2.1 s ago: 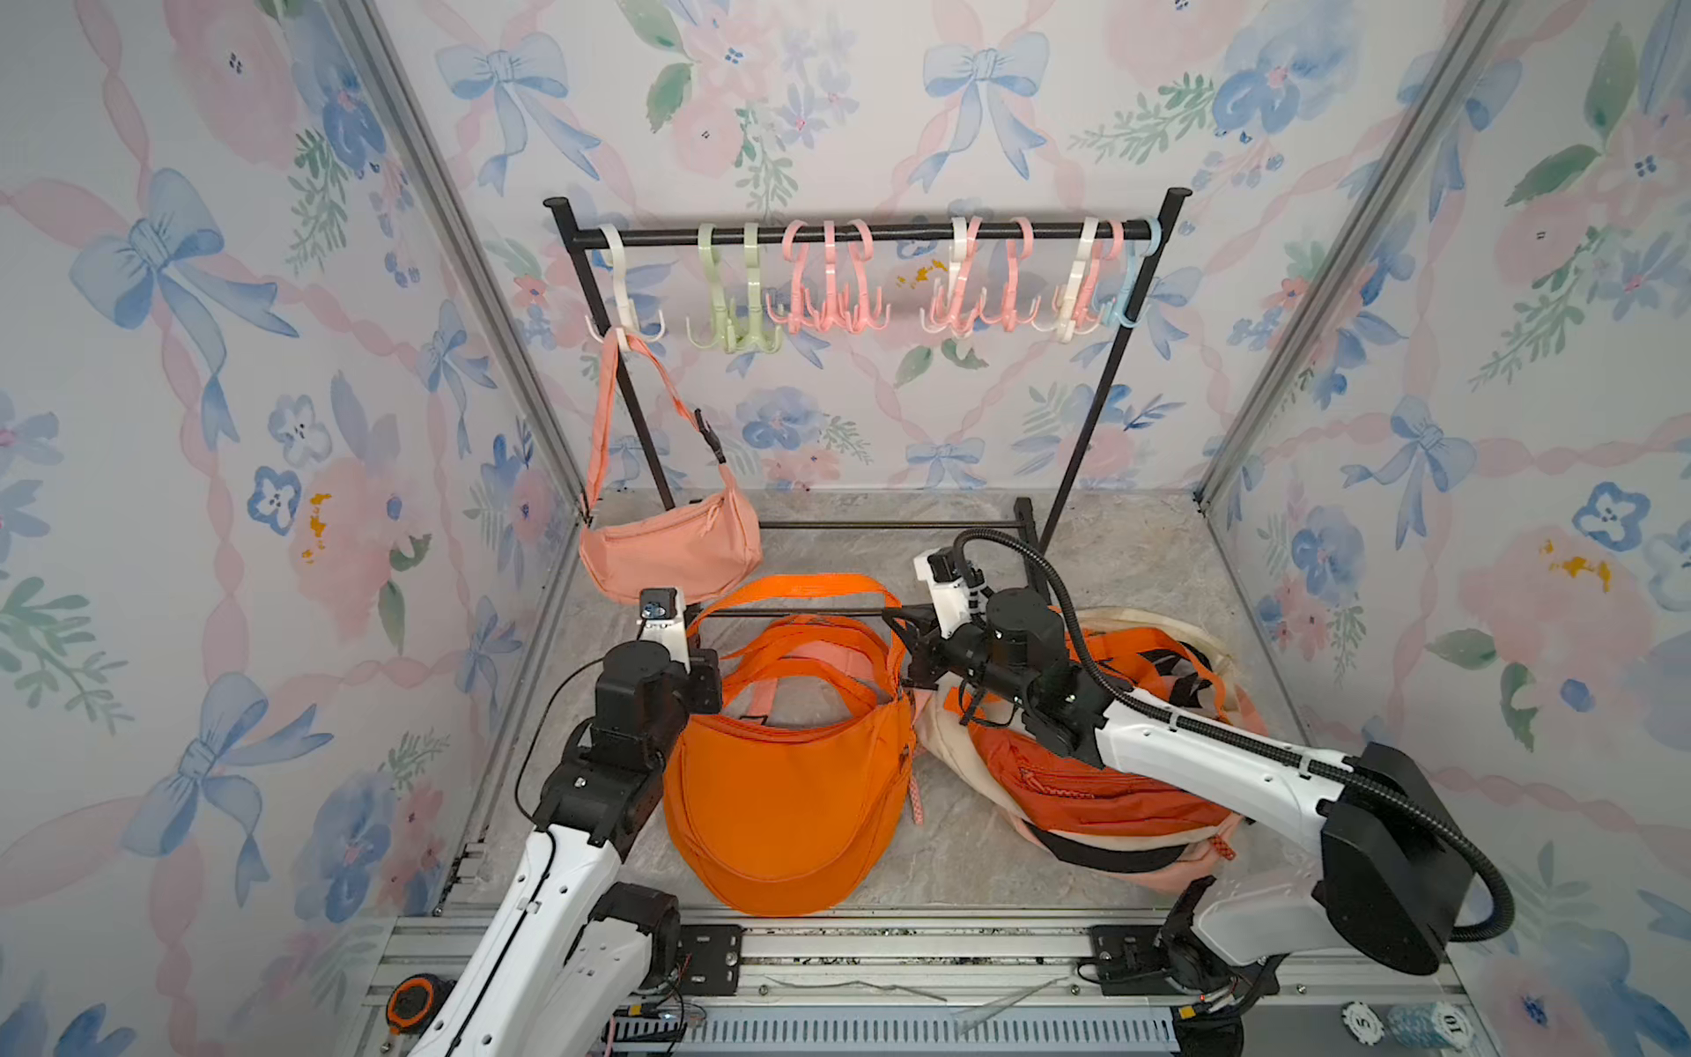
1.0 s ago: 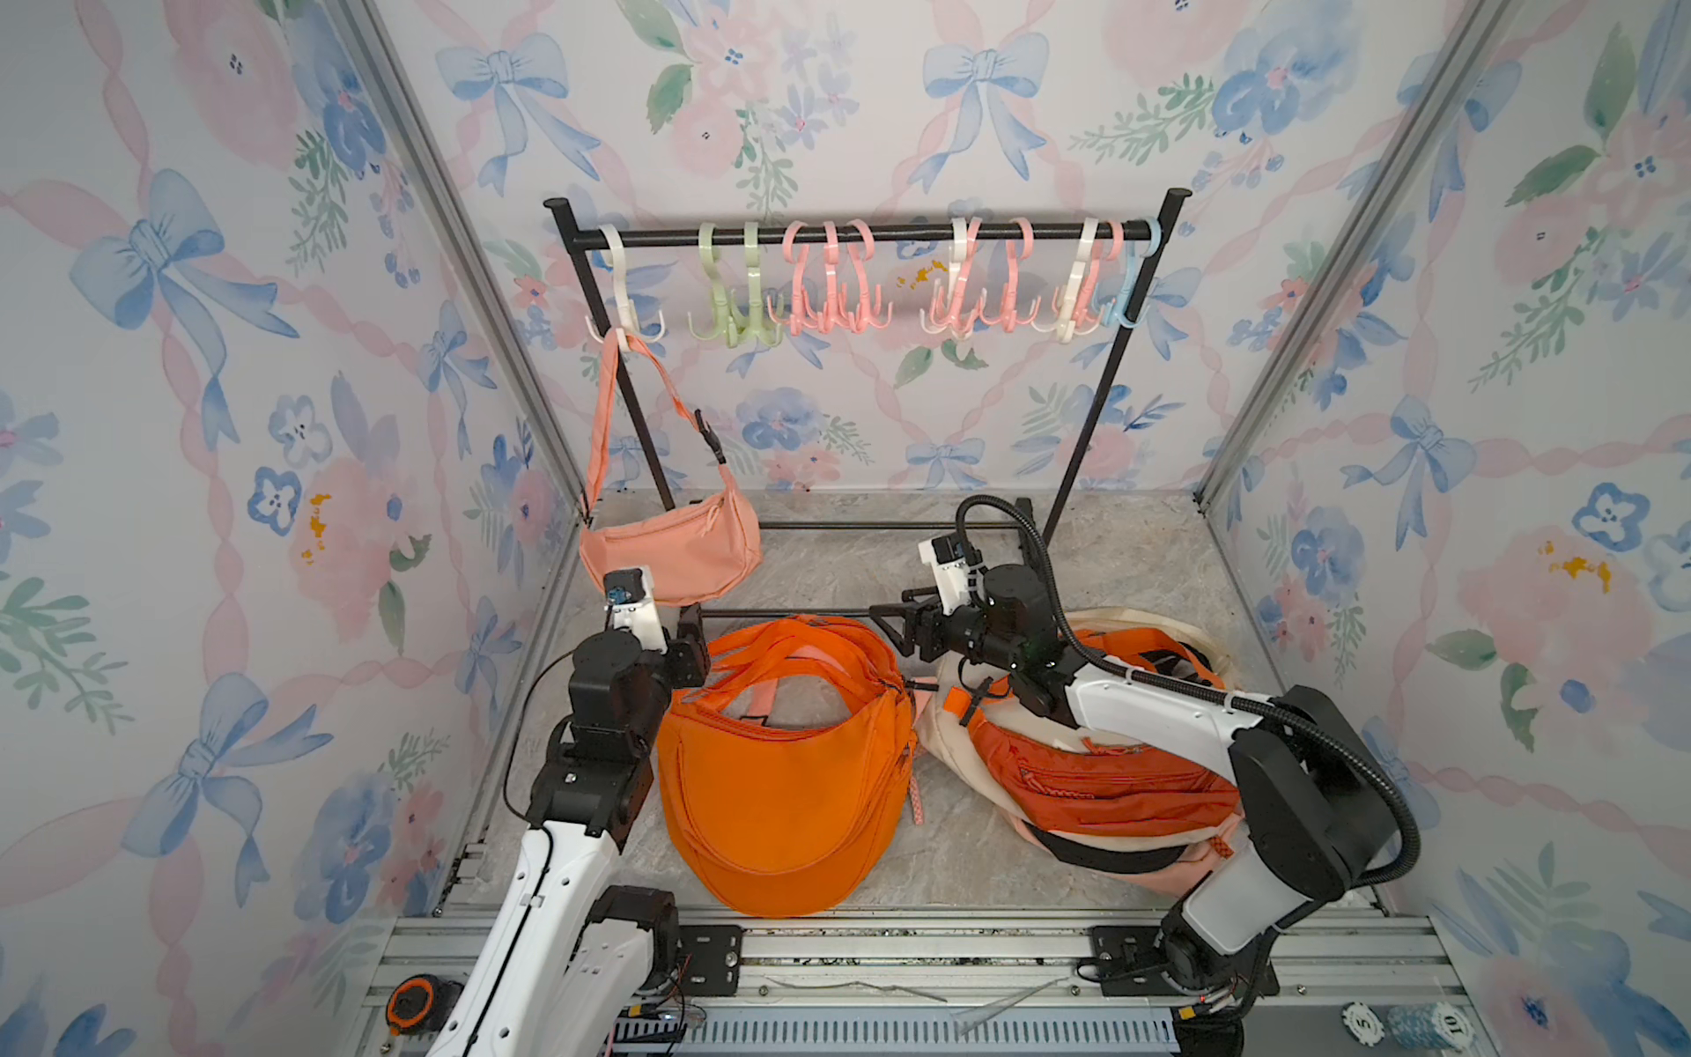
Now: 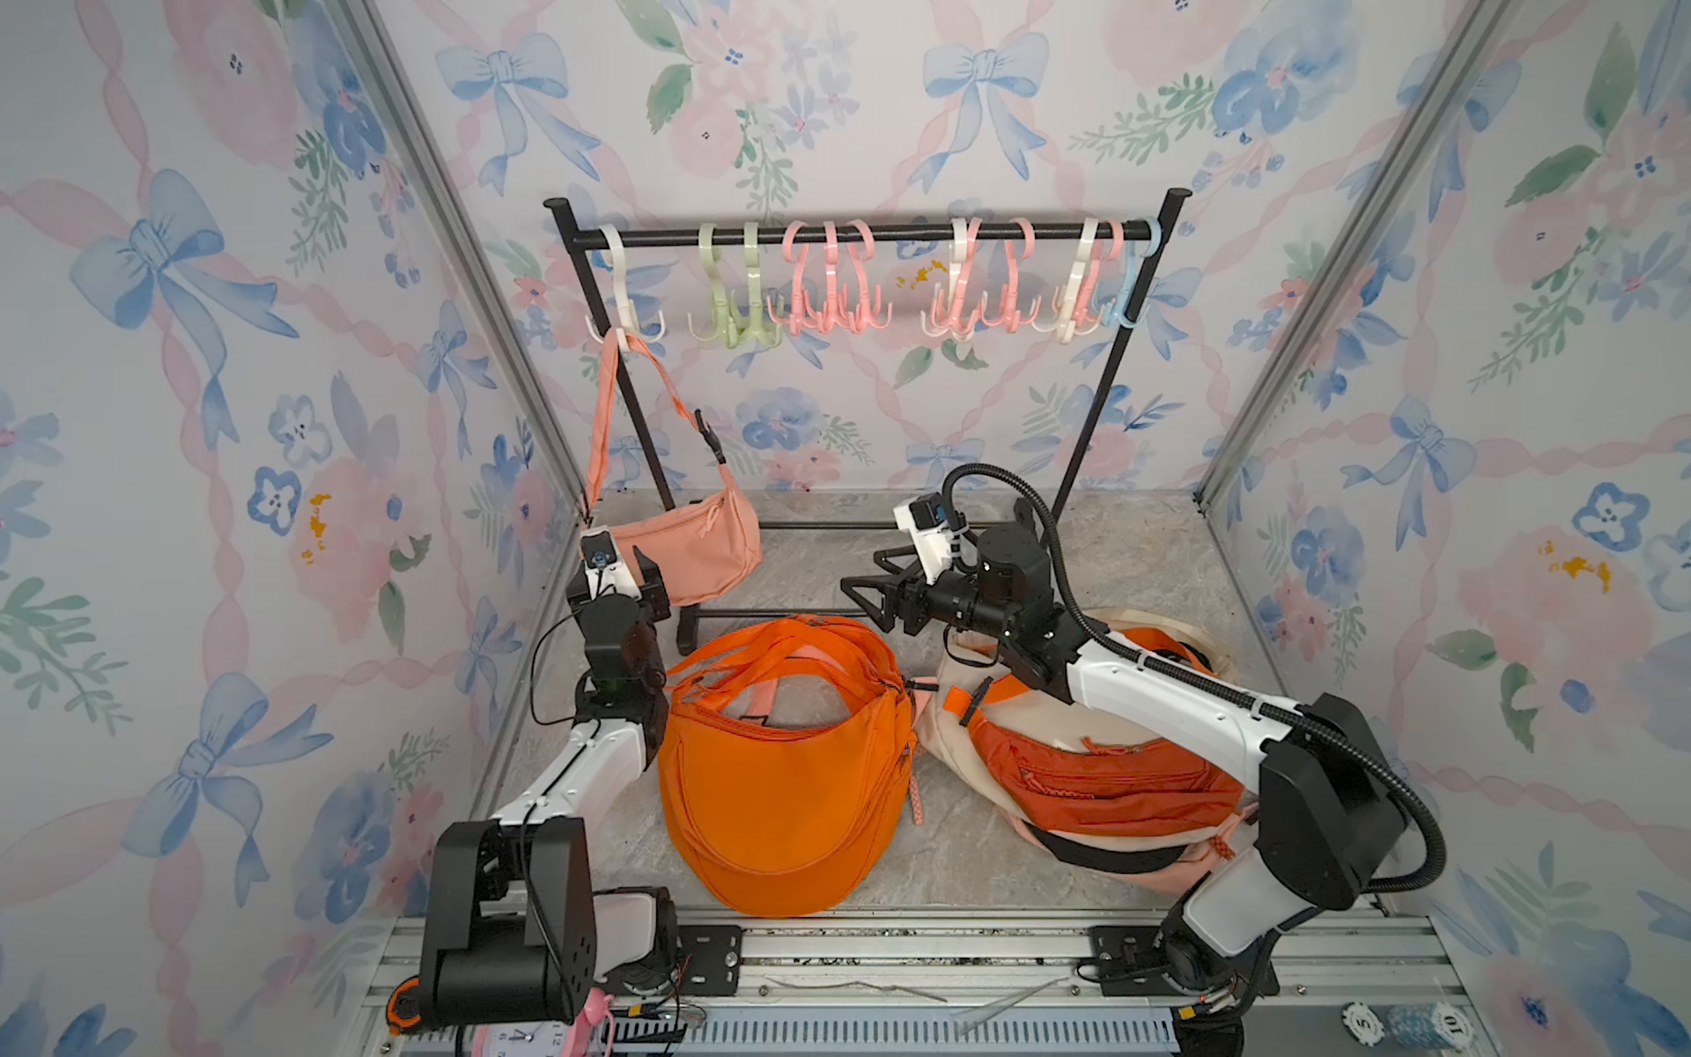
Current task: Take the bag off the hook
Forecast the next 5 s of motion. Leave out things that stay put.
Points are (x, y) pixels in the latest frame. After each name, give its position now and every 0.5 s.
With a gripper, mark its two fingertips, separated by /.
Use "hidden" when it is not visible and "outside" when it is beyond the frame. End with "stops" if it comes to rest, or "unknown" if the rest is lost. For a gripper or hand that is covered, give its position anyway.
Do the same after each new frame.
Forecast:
pink shoulder bag: (671, 534) (671, 534) (671, 534) (706, 515) (765, 484) (743, 504) (736, 516) (746, 518) (746, 526) (744, 536) (744, 542)
white plastic hook: (624, 296) (624, 296) (624, 296) (652, 292) (699, 284) (701, 290) (700, 290) (705, 284) (706, 287) stops
left gripper: (595, 547)/(642, 547) (579, 494)/(614, 492) (581, 471)/(606, 472) (644, 473)/(664, 477) (739, 477)/(758, 482) (712, 458)/(734, 456) (696, 448)/(720, 442) (702, 447)/(725, 439) (712, 447)/(735, 441) (723, 447)/(744, 445) (728, 447)/(750, 447)
right gripper: (875, 555)/(840, 581) (861, 545)/(827, 572) (853, 540)/(820, 567) (859, 528)/(826, 554) (872, 509)/(838, 535) (852, 447)/(822, 477) (822, 420)/(793, 452) (791, 416)/(762, 447) (775, 414)/(754, 447) (763, 413)/(752, 447) (755, 410)/(750, 441)

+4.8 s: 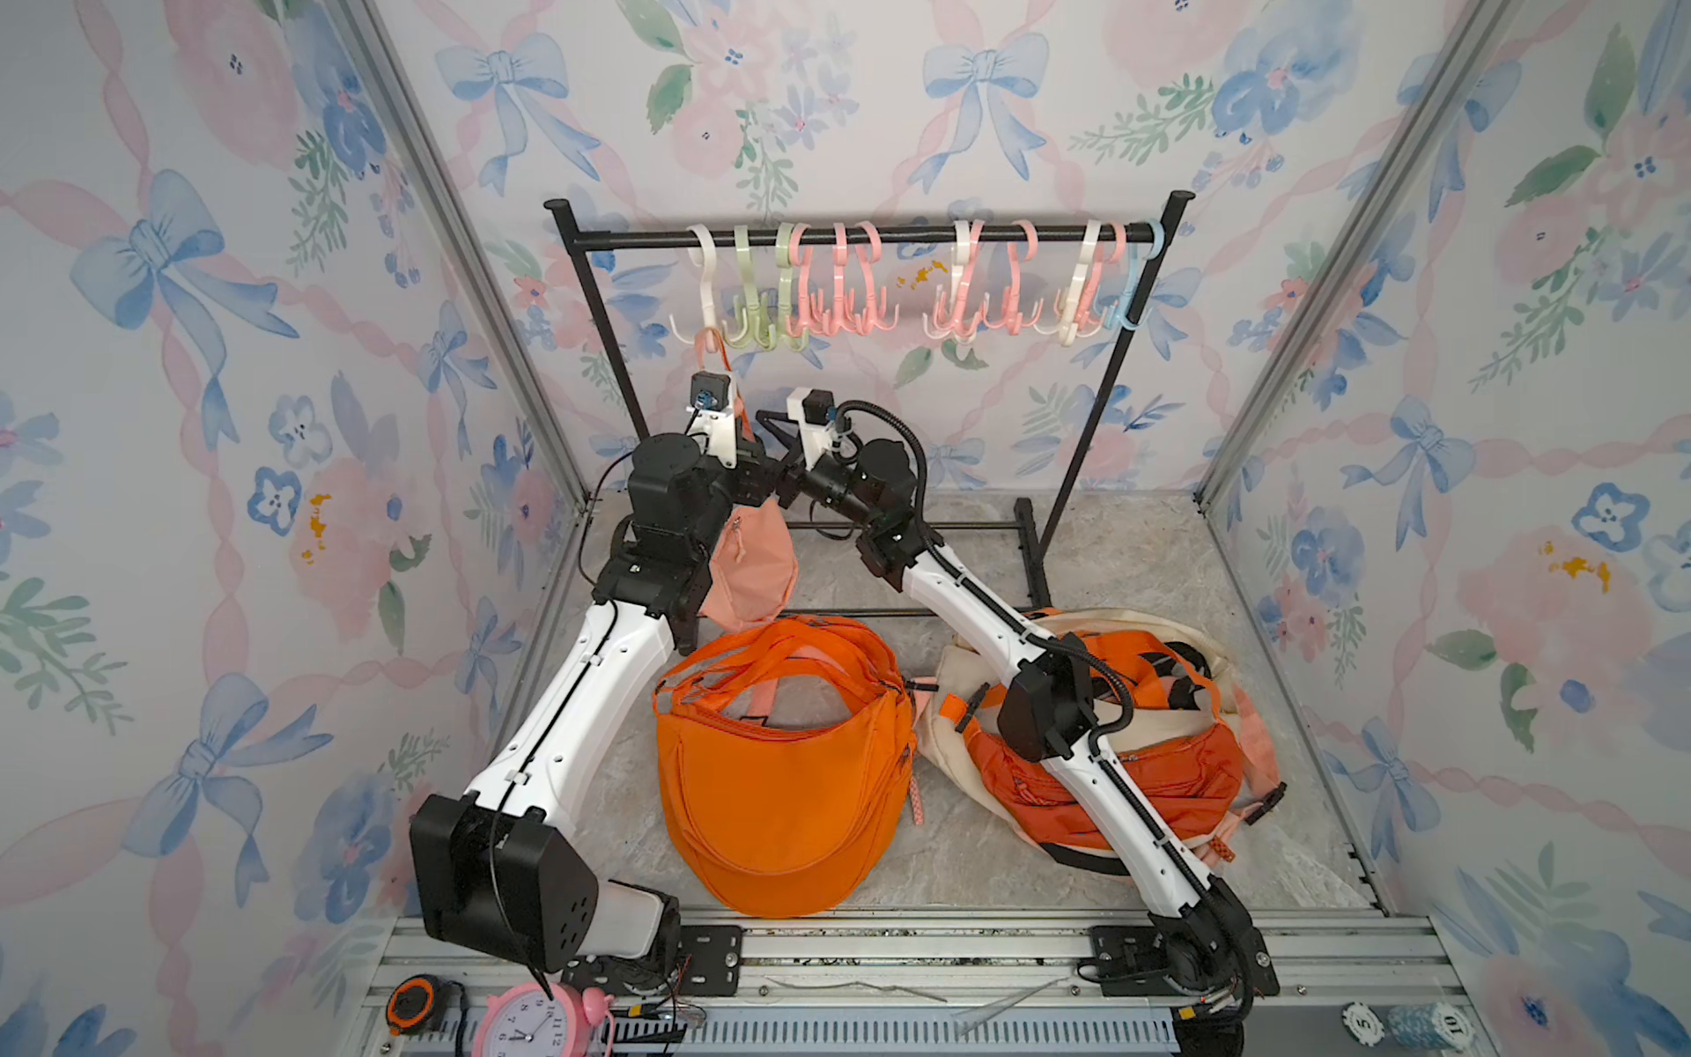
pink shoulder bag: (743, 542) (746, 543) (749, 544) (742, 542) (727, 539) (713, 535) (708, 595) (708, 747) (758, 776) (774, 772) (779, 759)
left gripper: (729, 447)/(750, 447) (727, 447)/(749, 447) (725, 447)/(748, 447) (704, 437)/(727, 435) (672, 421)/(692, 415) (640, 404)/(656, 395) (594, 476)/(618, 457) (566, 606)/(611, 562) (654, 635)/(681, 615) (708, 608)/(727, 602) (742, 596)/(760, 589)
right gripper: (756, 412)/(750, 447) (753, 408)/(749, 432) (751, 403)/(748, 418) (751, 403)/(748, 414) (753, 406)/(749, 417) (755, 409)/(750, 419) (753, 491)/(748, 502) (785, 665)/(775, 678) (820, 681)/(814, 691) (877, 637)/(872, 647) (903, 623)/(895, 634)

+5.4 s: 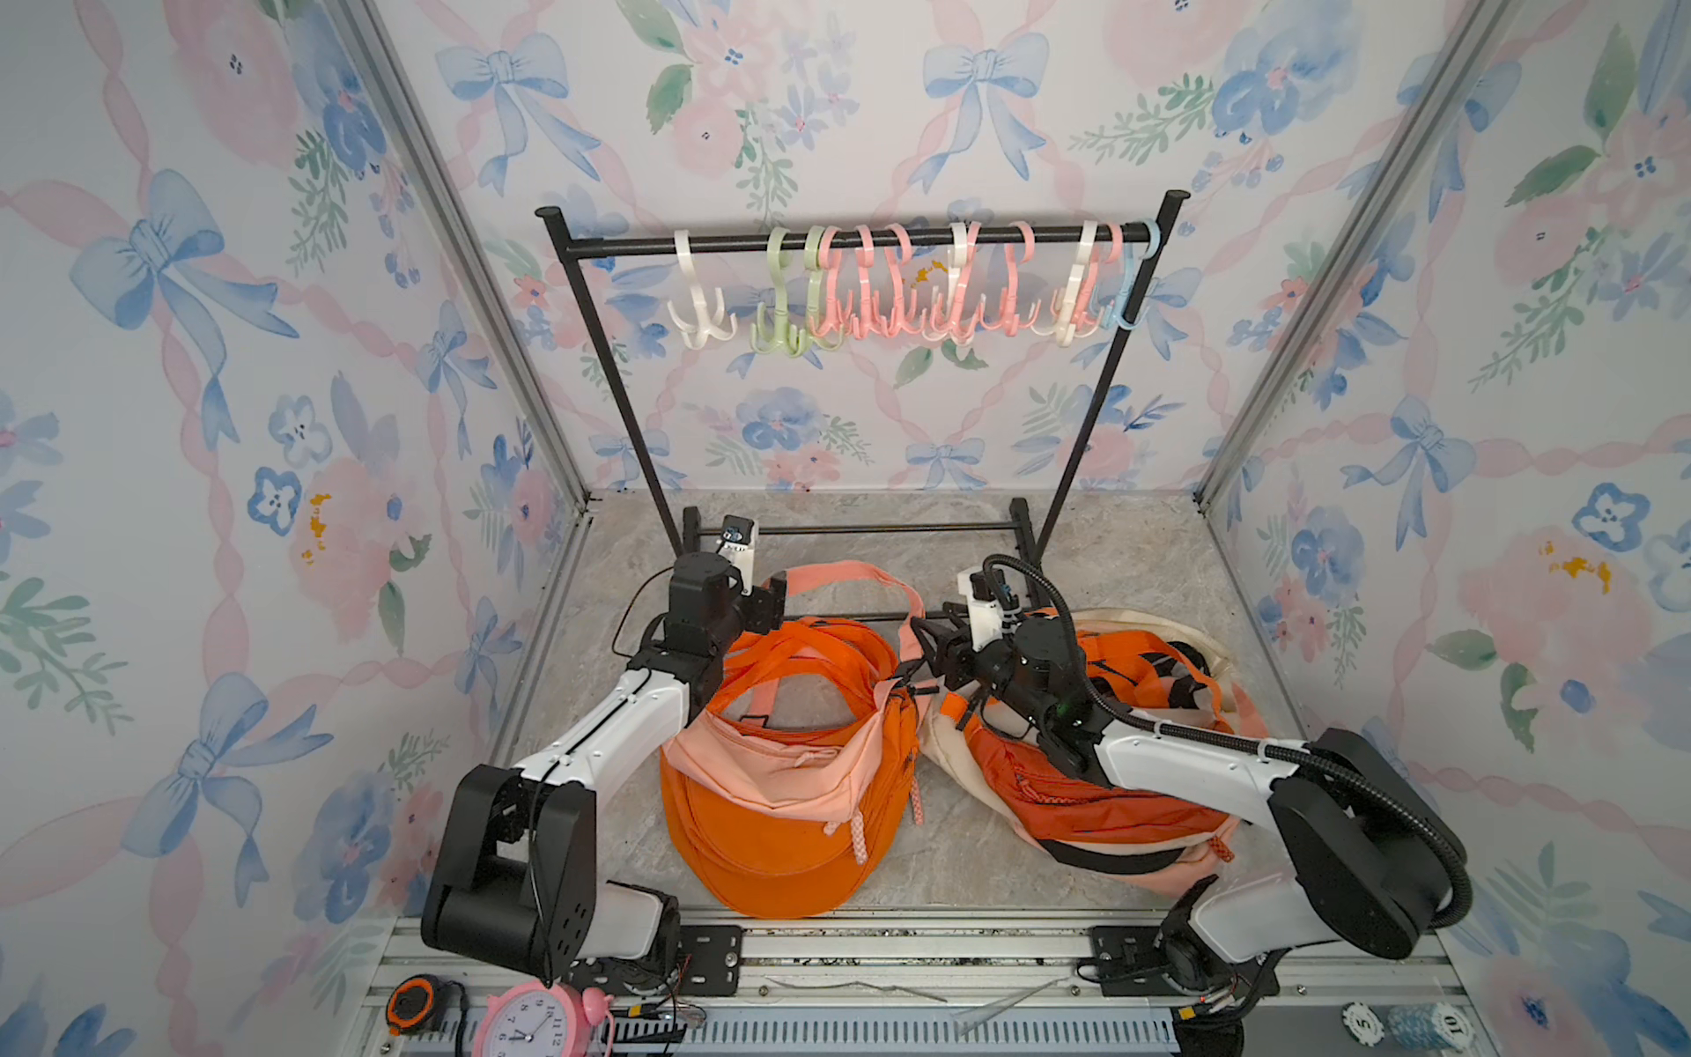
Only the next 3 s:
left gripper: (766, 587)/(785, 579) (731, 570)/(764, 564) (714, 584)/(751, 579) (703, 608)/(740, 604) (693, 633)/(730, 630) (669, 637)/(725, 637) (642, 634)/(713, 637)
right gripper: (922, 613)/(912, 624) (926, 609)/(941, 653) (972, 619)/(982, 668) (1032, 634)/(1029, 677) (1092, 649)/(1075, 686) stops

